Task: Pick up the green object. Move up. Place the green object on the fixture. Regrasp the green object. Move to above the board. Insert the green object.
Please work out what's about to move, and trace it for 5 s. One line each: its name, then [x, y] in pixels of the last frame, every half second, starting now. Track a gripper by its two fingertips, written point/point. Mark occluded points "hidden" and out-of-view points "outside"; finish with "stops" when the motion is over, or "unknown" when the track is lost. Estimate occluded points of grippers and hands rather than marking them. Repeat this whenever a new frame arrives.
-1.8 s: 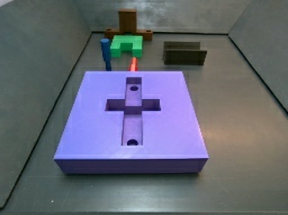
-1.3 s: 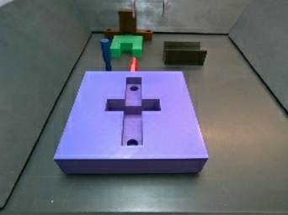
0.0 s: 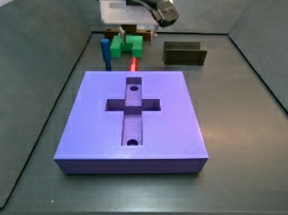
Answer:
green U-shaped block: [127, 46] [127, 46] [127, 46] [126, 46] [126, 47] [127, 39] [130, 32] [141, 25] [152, 18] [163, 21] [173, 28]
gripper: [151, 45]/[125, 44] [150, 49]/[125, 49] [142, 51]/[131, 51] [142, 51]/[131, 51] [143, 52]/[132, 51] [145, 51]/[134, 51] [146, 37]/[134, 37] [160, 24]/[147, 23] [172, 17]/[159, 17] [184, 17]/[170, 18] [194, 20]/[180, 21]

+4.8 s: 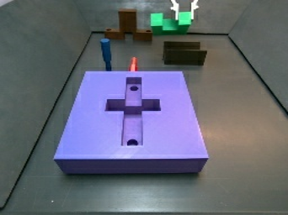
green U-shaped block: [170, 25] [177, 32] [184, 43] [184, 45] stops
gripper: [191, 19]/[177, 20] [197, 27]/[183, 28] [203, 38]/[190, 39] [210, 40]/[186, 42] [216, 36]/[187, 40] [213, 34]/[183, 35] [219, 23]/[187, 21] [222, 22]/[191, 19] [223, 18]/[193, 16] [228, 16]/[197, 18] [217, 24]/[187, 26]

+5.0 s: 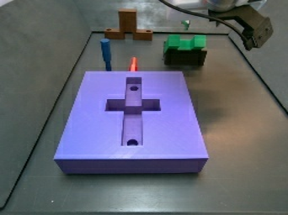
green U-shaped block: [184, 45] [184, 45] [184, 45] [184, 45] [184, 45] [185, 44] [186, 44] [188, 43] [194, 25] [198, 11] hidden
gripper: [217, 24]/[187, 26] [216, 24]/[187, 26] [214, 32]/[186, 33] [211, 40]/[184, 38] [211, 46]/[184, 44] [205, 47]/[189, 46] [204, 47]/[192, 46] [204, 46]/[192, 45] [205, 47]/[193, 46] [218, 5]/[204, 5] outside

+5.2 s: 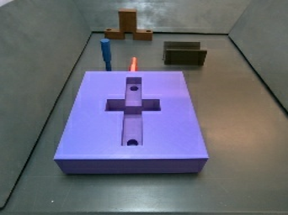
green U-shaped block: hidden hidden hidden hidden [136, 11] [143, 40] [139, 70] [135, 83] [131, 85] [130, 89] [131, 94]
gripper: outside outside outside outside outside [178, 37]/[153, 37] [173, 70]/[150, 70] [168, 83]/[147, 83] [160, 82]/[138, 83] [163, 87]/[142, 88] [161, 97]/[141, 97]

